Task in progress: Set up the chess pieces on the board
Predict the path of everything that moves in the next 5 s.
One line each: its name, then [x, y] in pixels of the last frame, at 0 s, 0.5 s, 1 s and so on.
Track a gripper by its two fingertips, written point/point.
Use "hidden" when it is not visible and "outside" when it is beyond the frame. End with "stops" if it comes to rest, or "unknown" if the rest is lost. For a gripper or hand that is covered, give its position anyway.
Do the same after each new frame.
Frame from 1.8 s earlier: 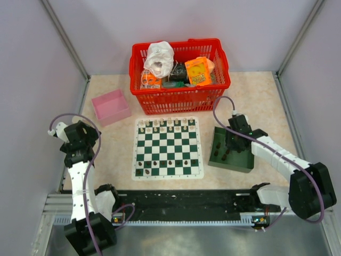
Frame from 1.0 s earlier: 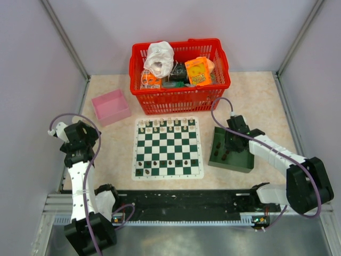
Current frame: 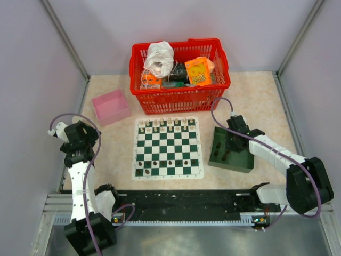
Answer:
dark chess bishop: [228, 151] [227, 152] [228, 153] hidden hidden hidden hidden hidden hidden hidden [155, 172]
robot's right gripper: [226, 148]/[230, 149] [226, 150]/[231, 150] [228, 150]/[230, 150] [226, 133]/[228, 133] [181, 155]/[182, 154] [159, 165]/[160, 164] [154, 170]/[156, 169] [154, 171]/[155, 170] [154, 171]/[156, 170] [154, 172]/[157, 169] [162, 152]/[172, 147]

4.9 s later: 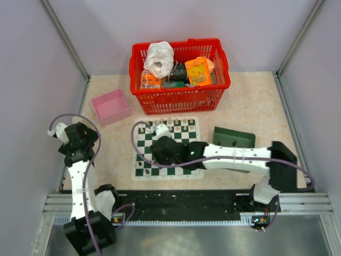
robot's right gripper: [156, 159]/[164, 154] [212, 139]/[223, 140] [220, 139]/[229, 140] [222, 144]/[231, 145] [223, 150]/[231, 151] [222, 153]/[229, 154] [222, 154]/[227, 154] [221, 155]/[226, 155] [221, 152]/[223, 152] [195, 145]/[197, 144] [171, 164]/[173, 163]

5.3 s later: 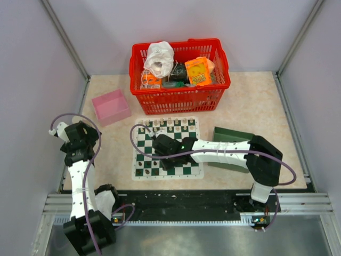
robot's right gripper: [164, 166]/[166, 165] [163, 169]/[165, 167] [161, 169]/[164, 167] [161, 169]/[163, 168] [162, 169]/[164, 167] [162, 169]/[164, 168] [161, 171]/[165, 168] [158, 164]/[166, 159] [209, 135]/[222, 135] [229, 137]/[239, 140] [217, 143]/[226, 144]

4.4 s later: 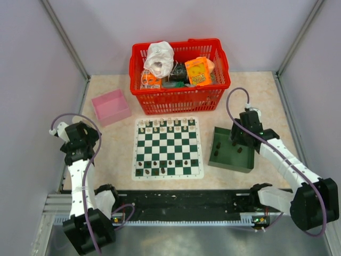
robot's right gripper: [231, 138]/[242, 140] [218, 144]/[226, 145] [217, 142]/[223, 142] [218, 142]/[222, 142] [217, 141]/[222, 141] [216, 142]/[221, 142] [216, 143]/[220, 143] [218, 143]/[219, 143] [208, 133]/[210, 133] [178, 162]/[180, 161] [171, 167]/[173, 166]

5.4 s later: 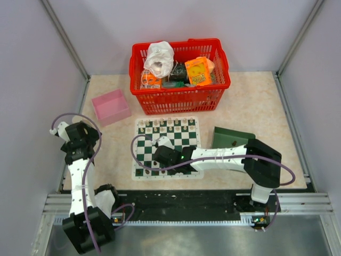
robot's right gripper: [170, 168]/[172, 167] [169, 170]/[172, 168] [169, 169]/[174, 166] [200, 138]/[211, 136] [218, 144]/[226, 144] [215, 149]/[221, 149] [215, 152]/[220, 151] [217, 150]/[219, 149] [208, 140]/[210, 140] [183, 167]/[185, 166] [180, 169]/[181, 168]

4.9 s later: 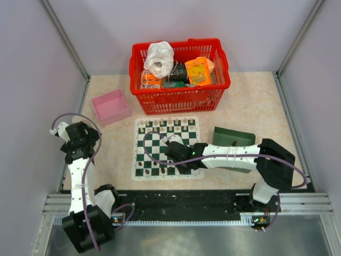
robot's right gripper: [180, 169]/[182, 168] [179, 169]/[181, 168] [177, 169]/[181, 167] [178, 161]/[186, 156] [229, 136]/[239, 137] [234, 142]/[244, 145] [237, 147]/[245, 149] [237, 146]/[243, 148] [238, 147]/[241, 148] [238, 148]/[239, 148] [225, 140]/[226, 140]

